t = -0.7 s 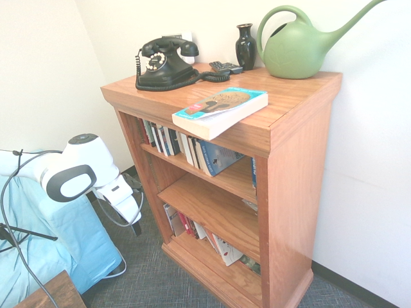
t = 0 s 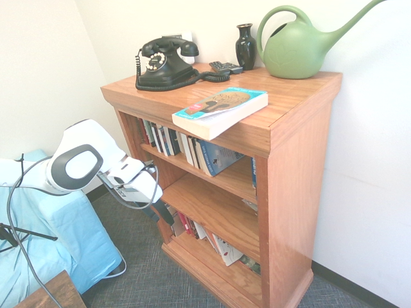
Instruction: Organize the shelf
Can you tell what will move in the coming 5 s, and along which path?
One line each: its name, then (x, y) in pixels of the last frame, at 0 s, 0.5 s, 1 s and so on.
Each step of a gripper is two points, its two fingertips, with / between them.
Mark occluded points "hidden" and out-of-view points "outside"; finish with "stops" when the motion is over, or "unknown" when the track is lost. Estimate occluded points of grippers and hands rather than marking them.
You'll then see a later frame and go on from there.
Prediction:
turquoise paperback book: (222, 111) (222, 111) (222, 111) (222, 111) (222, 111) (222, 111) (222, 111) (222, 111) (220, 108) (208, 110) (181, 122)
gripper: (170, 221)/(157, 217) (181, 176)/(173, 191) (182, 129)/(184, 155) (190, 104)/(191, 130) (202, 108)/(201, 133) (207, 109)/(205, 135) (209, 108)/(208, 132) (210, 115)/(209, 128) (208, 117)/(207, 122) (195, 117)/(195, 121) (163, 134)/(162, 137)

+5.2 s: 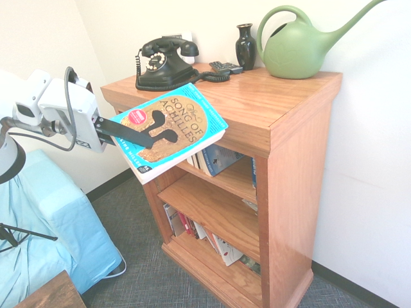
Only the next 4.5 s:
turquoise paperback book: (170, 131) (153, 169) (165, 184) (178, 191) (189, 186) (199, 179) (204, 175) (208, 171) (212, 167) (216, 163)
gripper: (150, 144)/(150, 147) (137, 181)/(136, 182) (148, 200)/(146, 200) (164, 204)/(162, 204) (178, 197)/(175, 197) (187, 190)/(184, 189) (189, 184)/(187, 184) (196, 178)/(194, 177) (203, 169)/(200, 168) (206, 165)/(204, 164)

